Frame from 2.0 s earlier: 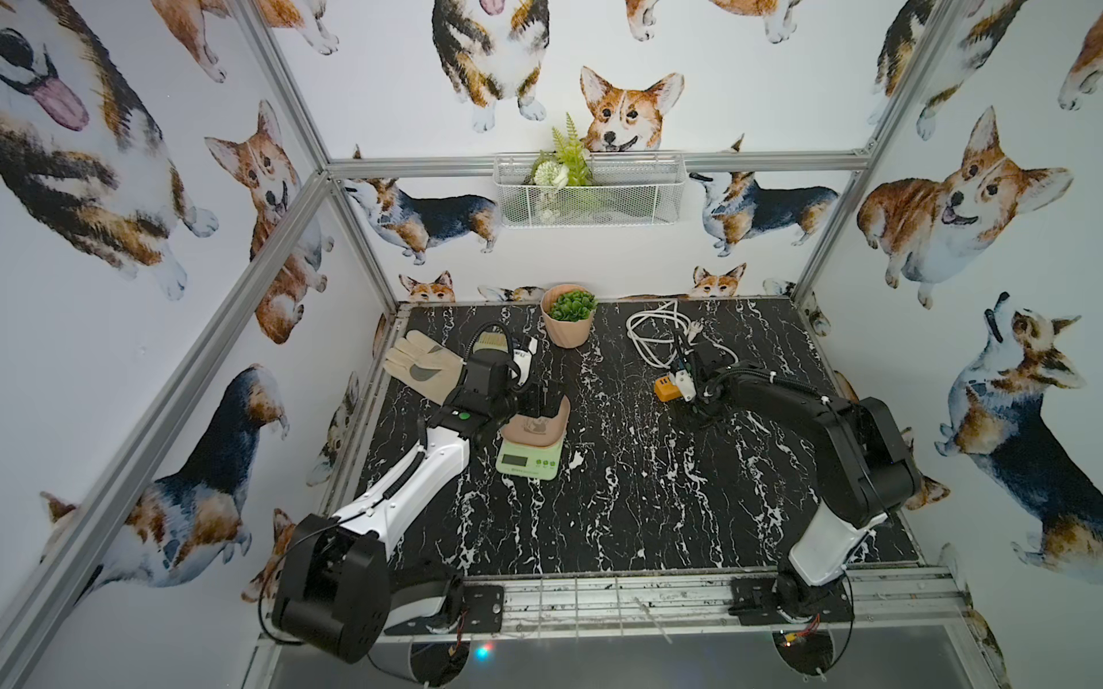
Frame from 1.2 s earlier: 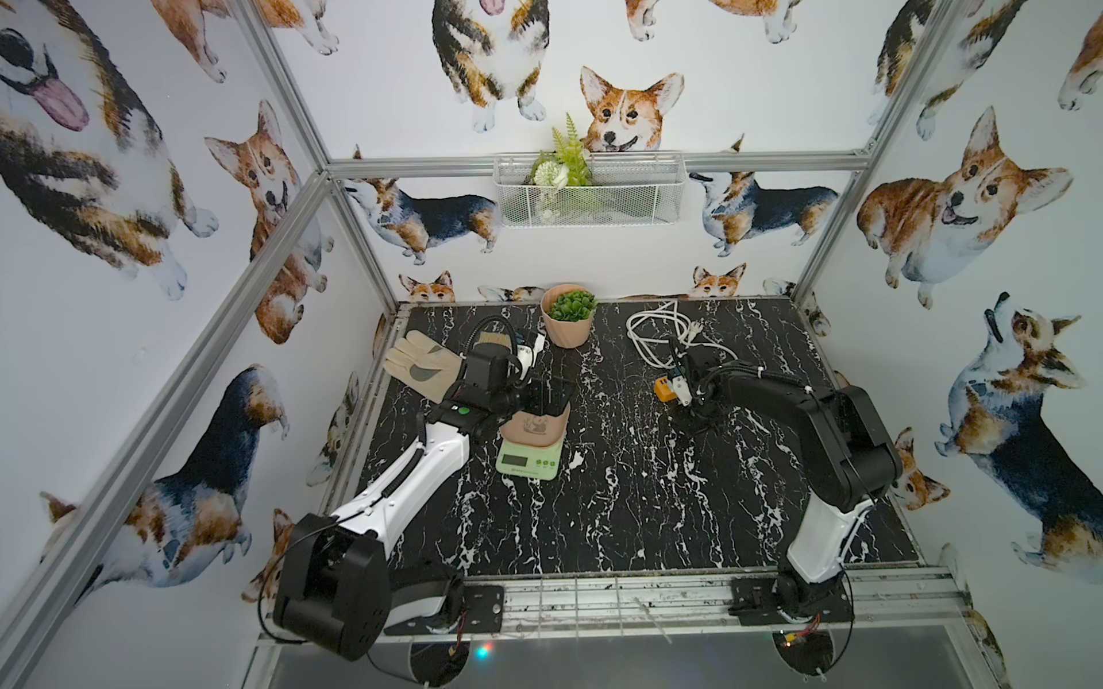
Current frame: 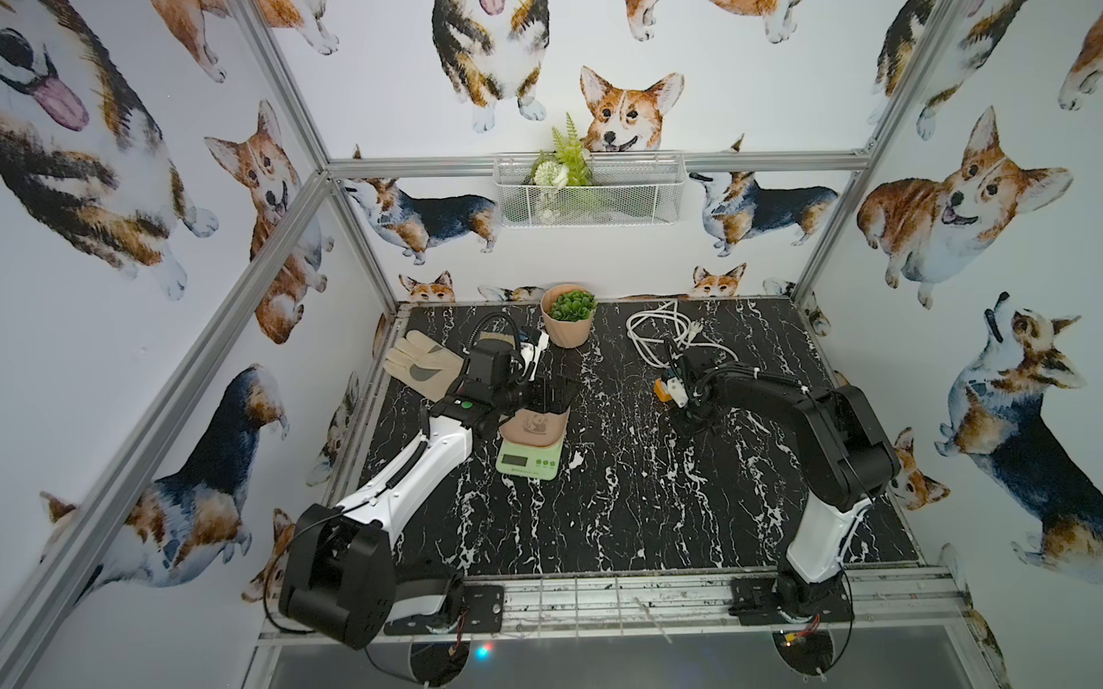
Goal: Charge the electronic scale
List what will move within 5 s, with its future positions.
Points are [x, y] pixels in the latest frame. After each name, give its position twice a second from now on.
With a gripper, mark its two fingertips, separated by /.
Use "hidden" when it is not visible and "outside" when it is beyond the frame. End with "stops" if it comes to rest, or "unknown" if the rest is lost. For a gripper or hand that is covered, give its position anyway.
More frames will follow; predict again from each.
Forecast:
black charging cable: [691, 424] [688, 424] [680, 422] [667, 419] [664, 419] [660, 419] [660, 419] [660, 419] [657, 419] [651, 418] [647, 417]
left gripper: [565, 412]/[569, 396] [565, 410]/[569, 395] [585, 408]/[590, 393] [622, 405]/[631, 389] [626, 407]/[632, 393] [627, 410]/[634, 396] [626, 409]/[632, 401] [626, 408]/[629, 404] [618, 407]/[621, 403] [595, 403]/[597, 400] [593, 403]/[594, 400]
right gripper: [681, 434]/[677, 429] [678, 434]/[674, 430] [664, 429]/[661, 425] [646, 419]/[645, 413] [641, 419]/[639, 413] [636, 424]/[634, 419] [636, 424]/[634, 419] [636, 425]/[634, 418] [637, 430]/[632, 420] stops

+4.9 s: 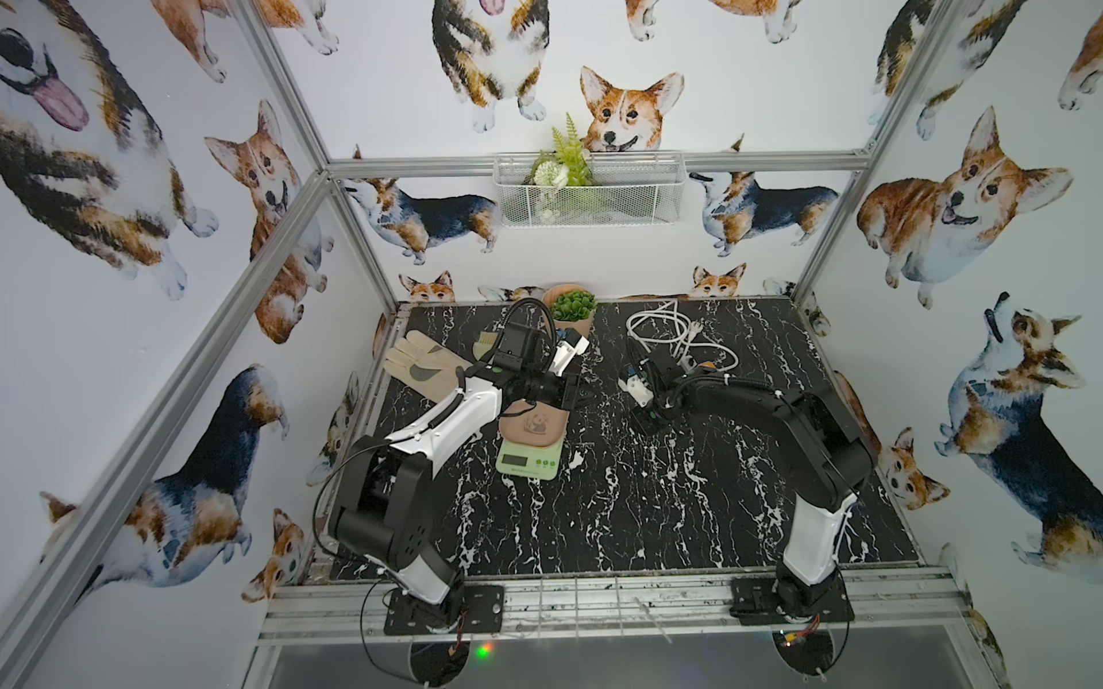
black charging cable: [648, 417] [646, 417] [645, 417] [645, 417] [645, 417] [645, 417] [645, 416] [645, 415] [648, 413] [651, 396] [651, 374]
left gripper: [593, 403]/[595, 400] [592, 403]/[593, 400] [591, 404]/[593, 401] [594, 405]/[596, 401] [604, 408]/[606, 405] [612, 412]/[614, 408] [613, 413]/[615, 410] [615, 413]/[616, 410] [617, 410]/[619, 407] [626, 393]/[627, 388] [636, 376]/[636, 370]
right gripper: [643, 434]/[634, 425] [642, 434]/[632, 427] [638, 436]/[629, 428] [637, 439]/[630, 430] [627, 432]/[622, 425] [623, 429]/[620, 422] [627, 428]/[625, 422] [630, 426]/[628, 421] [642, 419]/[640, 414] [651, 396]/[650, 390] [651, 365]/[653, 360]

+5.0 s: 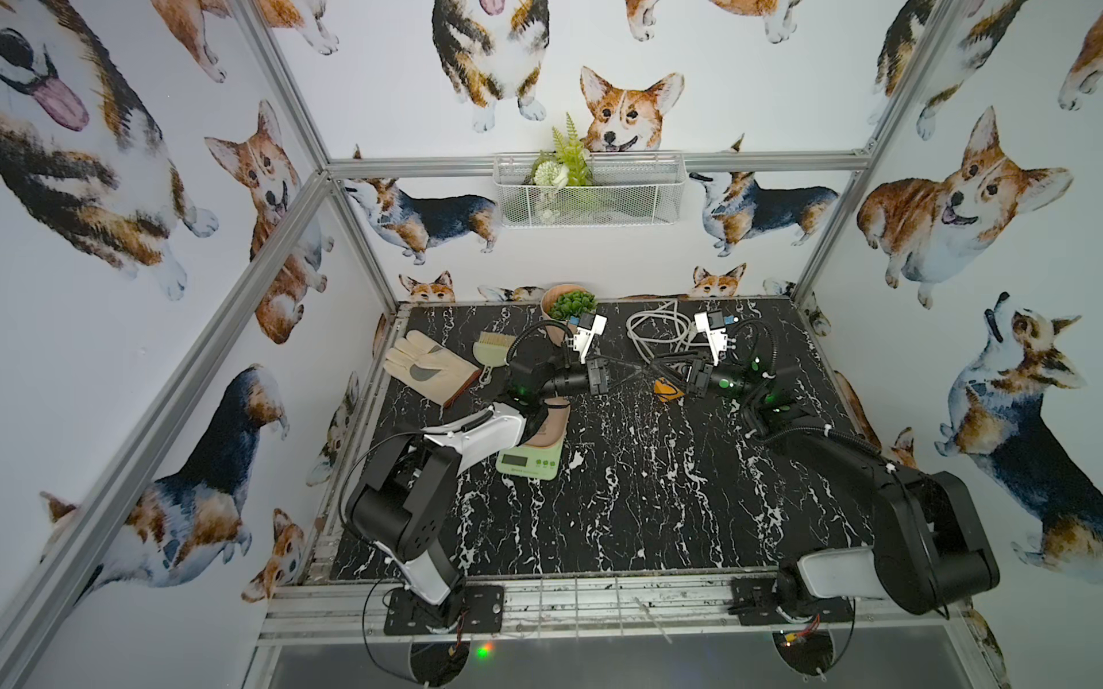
green electronic scale with pink tray: [534, 432] [534, 432] [534, 432] [534, 432] [534, 432] [534, 432] [534, 432] [534, 432] [539, 432] [547, 426] [561, 404]
black charging cable: [651, 374] [651, 371] [651, 369] [651, 369] [651, 369] [661, 376] [666, 397] [668, 413] stops
left gripper: [636, 376]/[636, 370] [635, 371]/[634, 364] [635, 369]/[633, 359] [637, 369]/[634, 357] [639, 369]/[634, 355] [624, 369]/[619, 353] [553, 409]/[555, 392] [519, 426]/[525, 412] [516, 425]/[523, 414] [521, 416]/[528, 409] [531, 396]/[538, 389]
right gripper: [651, 365]/[653, 360] [650, 363]/[652, 358] [649, 362]/[651, 357] [647, 361]/[649, 357] [646, 360]/[648, 357] [657, 361]/[659, 358] [646, 392]/[647, 389] [643, 414]/[643, 410] stops

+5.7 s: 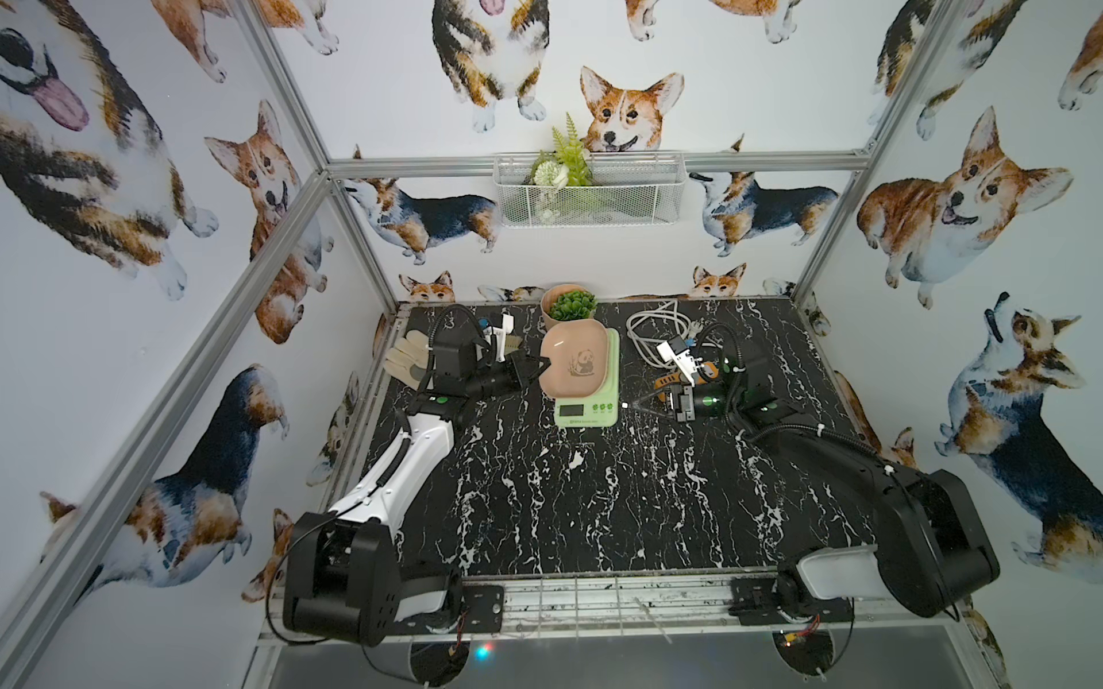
right gripper: [636, 408]/[636, 403] [633, 403]/[633, 398] [630, 399]/[630, 394] [628, 398]/[628, 393] [627, 400]/[627, 394] [626, 401]/[626, 395] [627, 405]/[627, 400] [626, 407]/[626, 401] [627, 408]/[627, 401] [632, 405]/[630, 391] [656, 393]/[654, 376]

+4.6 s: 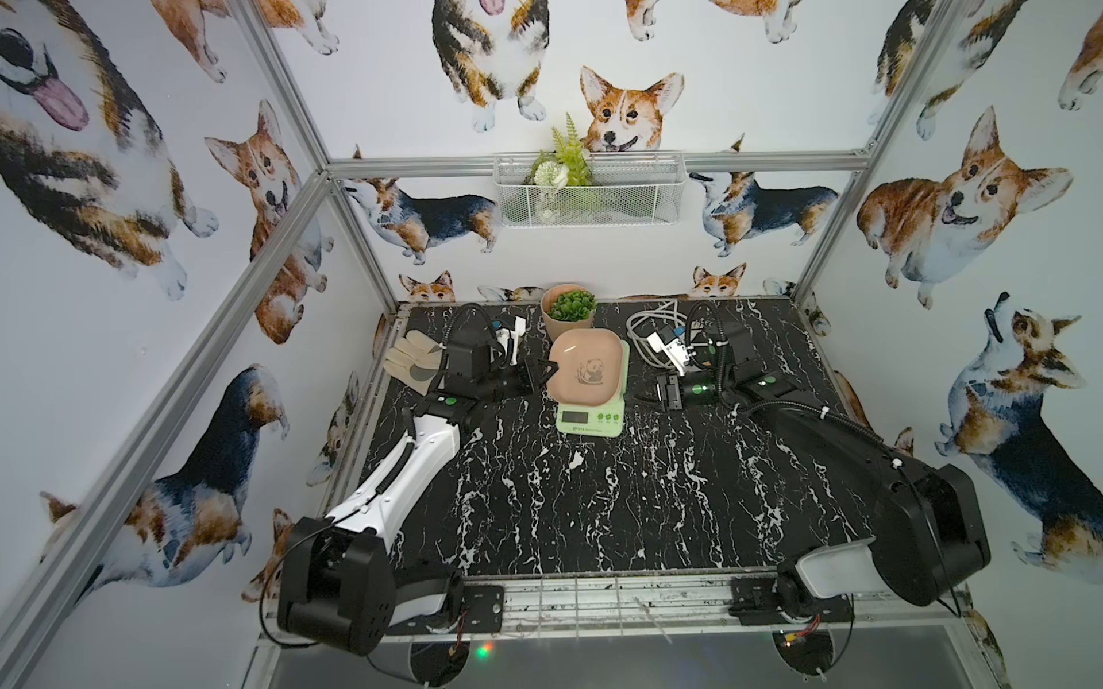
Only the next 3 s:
left gripper: [555, 372]/[560, 365] [557, 378]/[563, 372] [560, 384]/[567, 379] [560, 384]/[568, 376] [540, 386]/[549, 376] [473, 407]/[485, 396] [475, 428]/[487, 414]
right gripper: [632, 405]/[631, 389] [660, 391]/[659, 374] [684, 384]/[684, 367] [706, 385]/[704, 366] [722, 393]/[722, 376] [746, 416]/[750, 398] [740, 423]/[744, 406]

